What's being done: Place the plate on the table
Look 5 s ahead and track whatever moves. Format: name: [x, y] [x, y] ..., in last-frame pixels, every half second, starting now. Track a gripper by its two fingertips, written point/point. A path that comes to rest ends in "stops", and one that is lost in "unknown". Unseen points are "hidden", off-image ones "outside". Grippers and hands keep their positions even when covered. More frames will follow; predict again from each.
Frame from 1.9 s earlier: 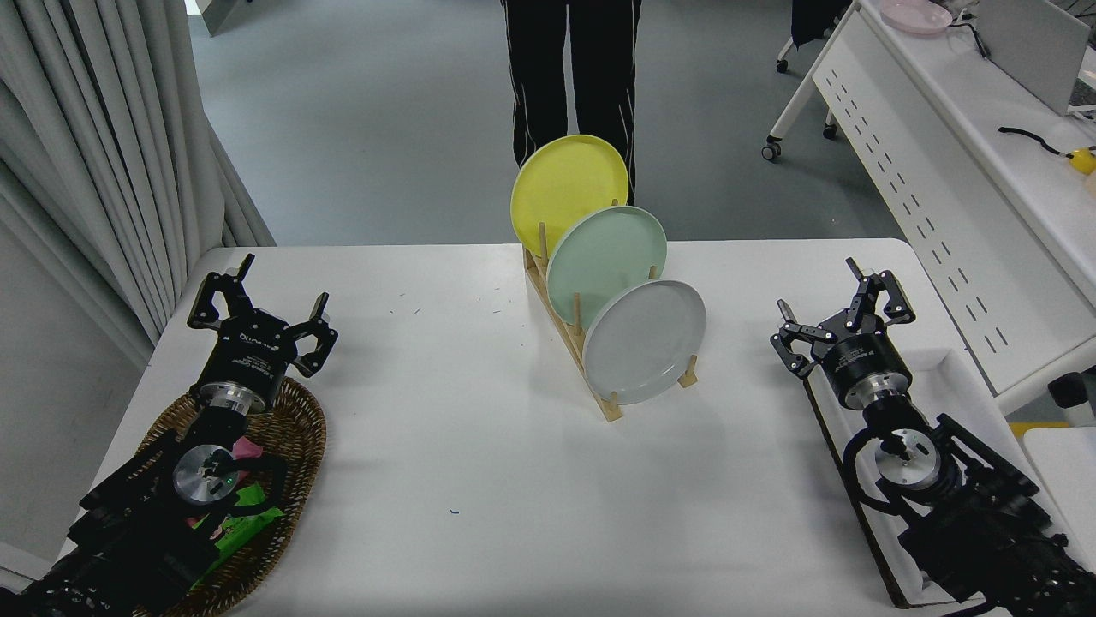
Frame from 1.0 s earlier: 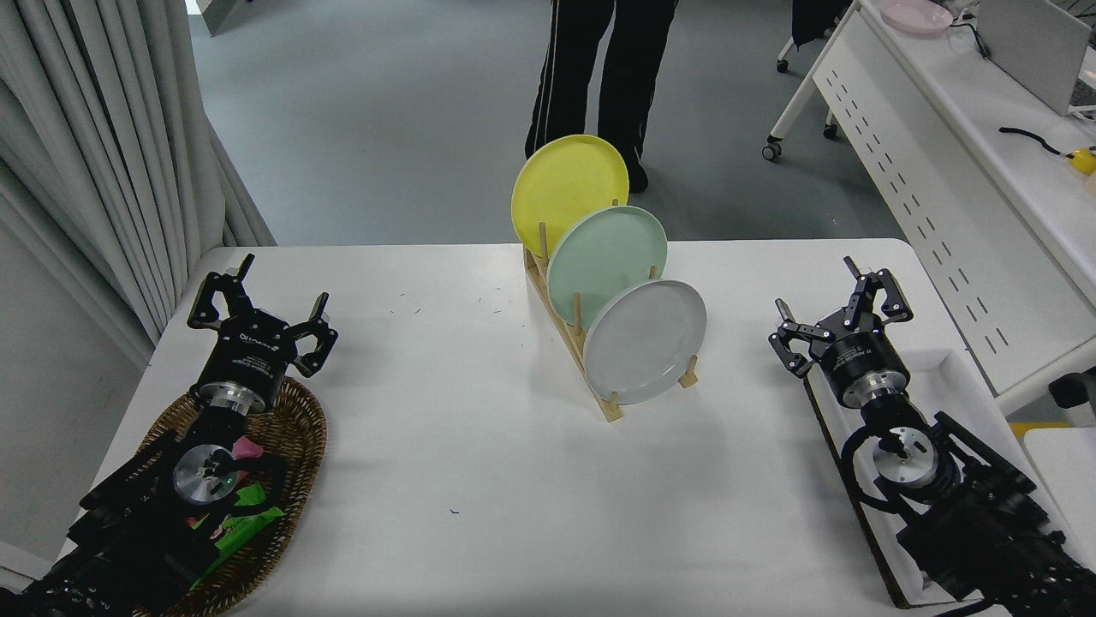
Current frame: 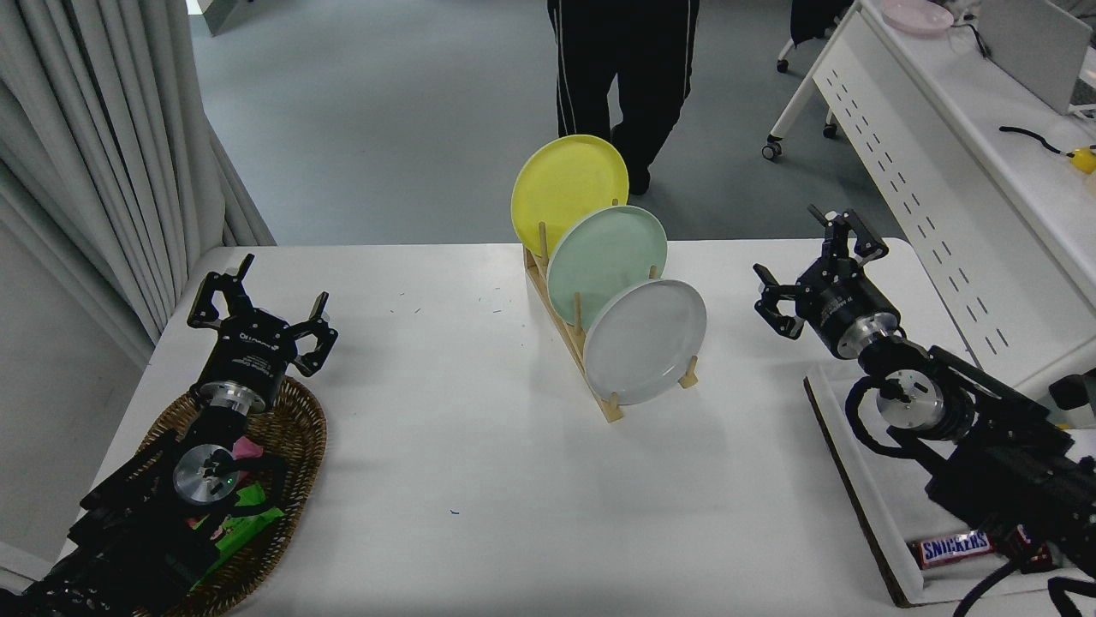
robot's right gripper: [822, 210]/[770, 262] [793, 205]/[756, 270] [750, 260]/[736, 334] [719, 230]/[710, 304] [711, 233]/[703, 303] [680, 228]/[673, 297] [669, 231]/[662, 300] [668, 237]/[662, 296] [650, 254]/[647, 299] [641, 263]/[639, 293] [638, 267]/[636, 289]

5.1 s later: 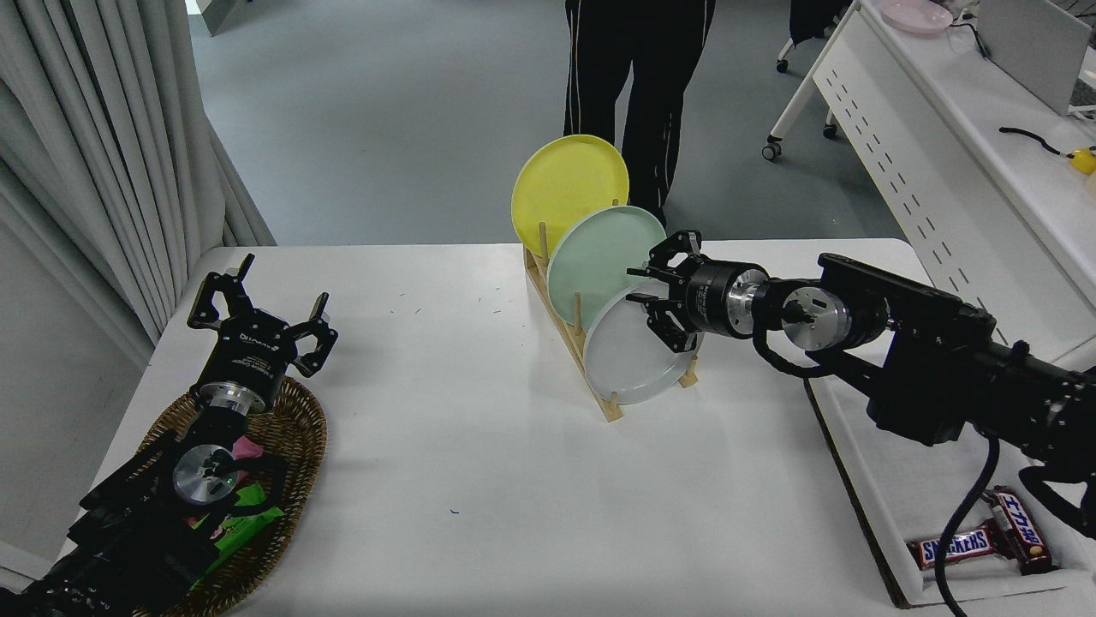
grey plate: [644, 341] [644, 341] [642, 341] [634, 334] [644, 298] [631, 317] [624, 369] [593, 443] [576, 500] [555, 525] [547, 528]
robot's right gripper: [637, 266]/[636, 288] [639, 269]/[638, 282] [639, 277]/[639, 279] [651, 268]/[651, 268] [672, 230]/[672, 230] [669, 235]/[669, 235] [677, 303]/[677, 303] [644, 384]/[644, 384] [637, 458]/[637, 458] [613, 491]/[613, 491] [609, 493]/[609, 493]

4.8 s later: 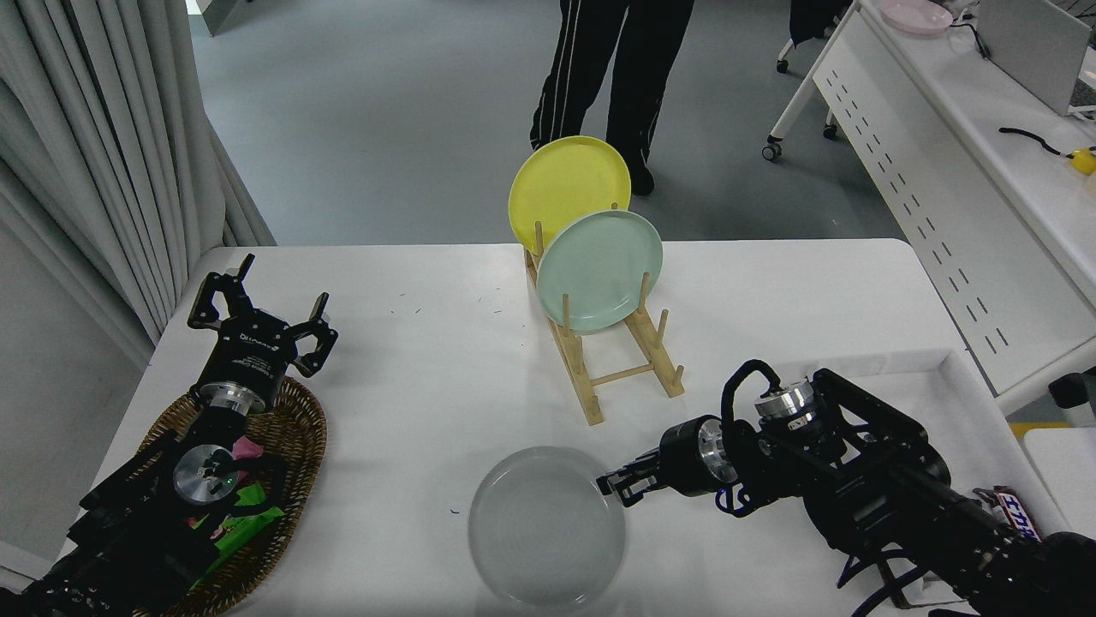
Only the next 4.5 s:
robot's right gripper: [609, 493]/[609, 493] [609, 493]/[609, 493] [612, 491]/[612, 491] [640, 472]/[595, 500] [586, 411]/[545, 448] [602, 323]/[558, 373] [776, 238]/[710, 276] [855, 234]/[798, 288] [863, 257]/[820, 312] [877, 286]/[813, 329]

